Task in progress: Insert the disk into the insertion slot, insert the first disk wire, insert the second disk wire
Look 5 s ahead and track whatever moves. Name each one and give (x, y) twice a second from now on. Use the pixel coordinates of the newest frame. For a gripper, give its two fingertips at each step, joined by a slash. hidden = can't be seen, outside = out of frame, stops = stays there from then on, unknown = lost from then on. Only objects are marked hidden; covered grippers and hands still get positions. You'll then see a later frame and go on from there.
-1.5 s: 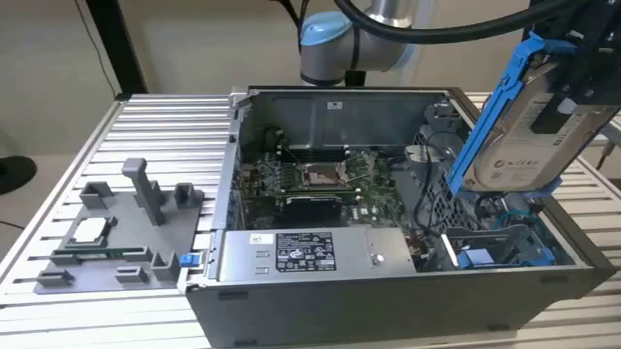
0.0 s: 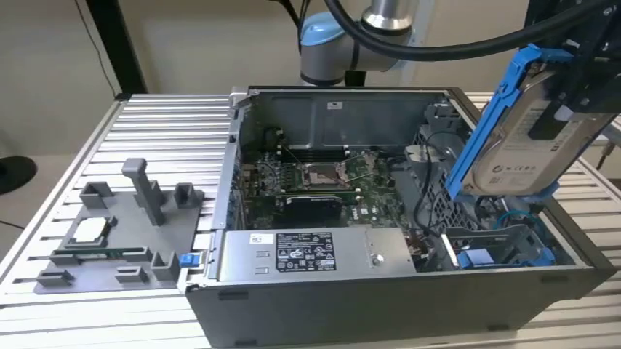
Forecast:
hard disk in blue caddy: (536, 128) (540, 132) (544, 136) (546, 140) (547, 143) (547, 143) (547, 143) (547, 145) (545, 149) (543, 155) (541, 160)
gripper: (531, 128)/(531, 128) (534, 133)/(534, 133) (538, 138)/(538, 138) (540, 141)/(540, 141) (540, 145)/(540, 145) (540, 146)/(540, 146) (540, 146)/(540, 146) (540, 146)/(540, 146) (537, 150)/(537, 150) (534, 156)/(534, 156) (533, 161)/(533, 161)

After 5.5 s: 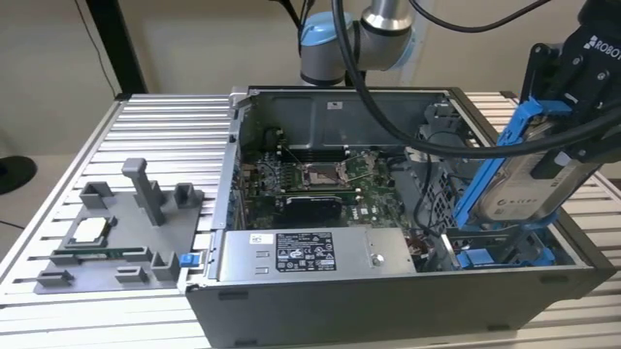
hard disk in blue caddy: (539, 166) (537, 168) (537, 170) (537, 170) (536, 171) (535, 173) (534, 174) (534, 175) (533, 177) (531, 180) (529, 185)
gripper: (533, 166)/(533, 166) (531, 169)/(531, 169) (531, 170)/(531, 170) (531, 171)/(531, 171) (530, 172)/(530, 172) (529, 174)/(529, 174) (529, 175)/(529, 175) (528, 175)/(528, 175) (528, 176)/(528, 176) (527, 180)/(527, 180) (526, 184)/(526, 184)

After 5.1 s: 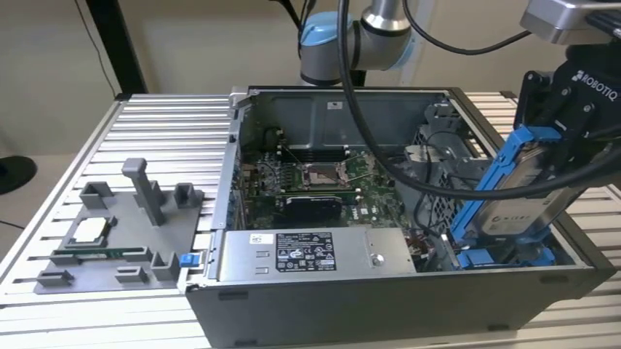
hard disk in blue caddy: (529, 186) (526, 191) (522, 197) (518, 203) (516, 207) (514, 211) (502, 228) (481, 258) (476, 265) stops
gripper: (526, 185)/(526, 185) (524, 190)/(524, 190) (519, 195)/(519, 195) (515, 201)/(515, 201) (511, 206)/(511, 206) (510, 208)/(510, 208) (509, 208)/(509, 208) (496, 172)/(541, 231) (502, 163)/(549, 222) (497, 157)/(543, 214) (490, 154)/(532, 207)

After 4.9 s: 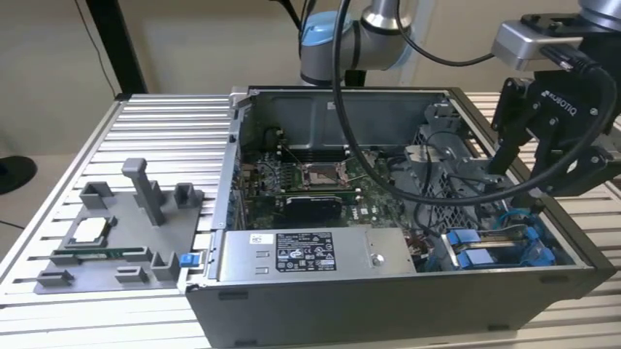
gripper: (492, 154)/(535, 208) (486, 154)/(526, 206) (484, 156)/(524, 207) (484, 157)/(523, 208) (485, 154)/(525, 205) (484, 153)/(524, 204) (481, 154)/(521, 207) stops

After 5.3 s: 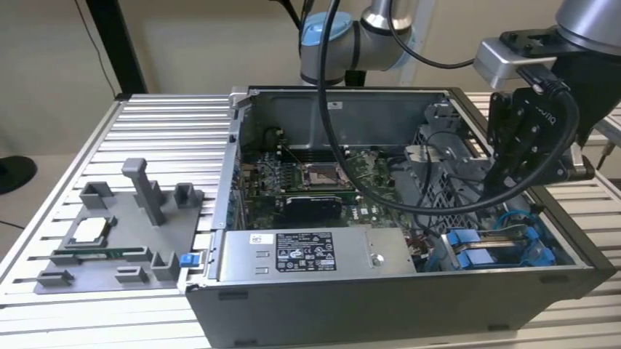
black disk wire with connector: (475, 181) (475, 181) (475, 181) (475, 181) (475, 181) (476, 181) (478, 180) (480, 179) (482, 179) (485, 181) (488, 184)
gripper: (494, 186)/(494, 186) (494, 186)/(494, 186) (492, 187)/(492, 187) (492, 188)/(492, 188) (492, 188)/(492, 188) (492, 188)/(492, 188) (495, 188)/(495, 188) (503, 188)/(503, 188) (510, 190)/(510, 190) (515, 197)/(515, 197) (520, 206)/(520, 206)

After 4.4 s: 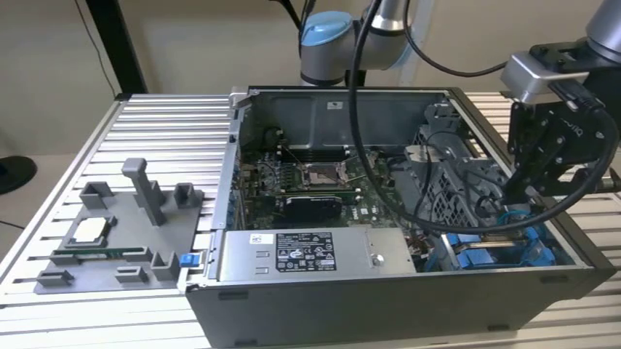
black disk wire with connector: (484, 180) (488, 184) (490, 188) (492, 191) stops
gripper: (514, 195)/(514, 195) (519, 204)/(519, 204) (521, 213)/(521, 213) (522, 221)/(522, 221) (522, 225)/(522, 225) (523, 227)/(523, 227) (523, 227)/(523, 227) (520, 227)/(520, 227) stops

